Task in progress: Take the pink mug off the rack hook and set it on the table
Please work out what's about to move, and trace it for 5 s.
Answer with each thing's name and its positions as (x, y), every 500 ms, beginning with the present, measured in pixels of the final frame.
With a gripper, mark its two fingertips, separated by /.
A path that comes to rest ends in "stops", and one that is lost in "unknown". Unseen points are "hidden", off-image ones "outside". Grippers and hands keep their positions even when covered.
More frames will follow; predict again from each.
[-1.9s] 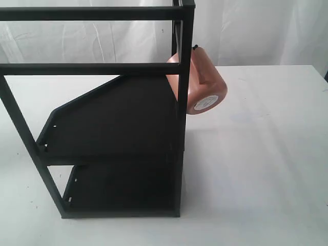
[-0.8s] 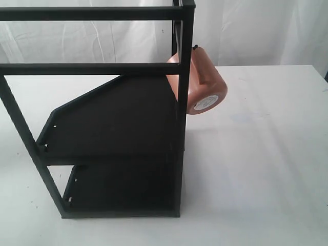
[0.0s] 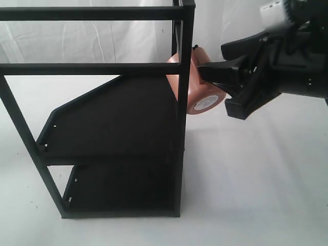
pink mug: (197, 82) (197, 82) (196, 79) (194, 76) (194, 73) (198, 66) (220, 53) (254, 55) (254, 53) (250, 61) (245, 77)
robot's right gripper: (199, 72)/(220, 51) (183, 79)/(203, 60) (185, 72)/(193, 64) (188, 70)/(193, 65) (188, 67)/(193, 63) (197, 60)/(203, 55) (214, 47)/(220, 42) (248, 45)/(254, 42) (243, 44)/(249, 41) (247, 58)/(253, 54) (246, 74)/(251, 70)

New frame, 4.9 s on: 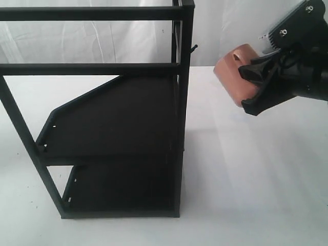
pink mug: (242, 75) (257, 84) (247, 77) (235, 86) (223, 93) (212, 99) (206, 97) (201, 92) (209, 97) (216, 101) (214, 104)
robot's right gripper: (240, 72)/(246, 67) (249, 76)/(255, 73) (243, 69)/(250, 66) (233, 84)/(239, 82) (223, 96)/(228, 94) (209, 98)/(214, 96) (204, 102)/(209, 100) (196, 93)/(201, 92) (191, 105)/(195, 103) (196, 110)/(199, 108) (195, 120)/(198, 118)

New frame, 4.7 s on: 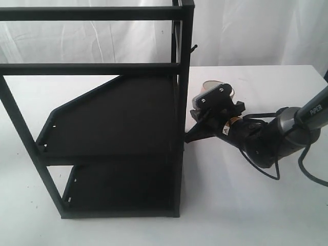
pink mug: (216, 103) (213, 104) (209, 106) (210, 106) (213, 107) (215, 107) stops
robot's right gripper: (193, 116)/(197, 114) (194, 122)/(197, 120) (191, 129)/(196, 124) (190, 131)/(199, 123) (190, 130)/(202, 120) (191, 130)/(204, 121) (192, 129)/(206, 121) (197, 132)/(212, 125) (203, 129)/(219, 122) (222, 121)/(241, 115) (280, 119)/(280, 119)

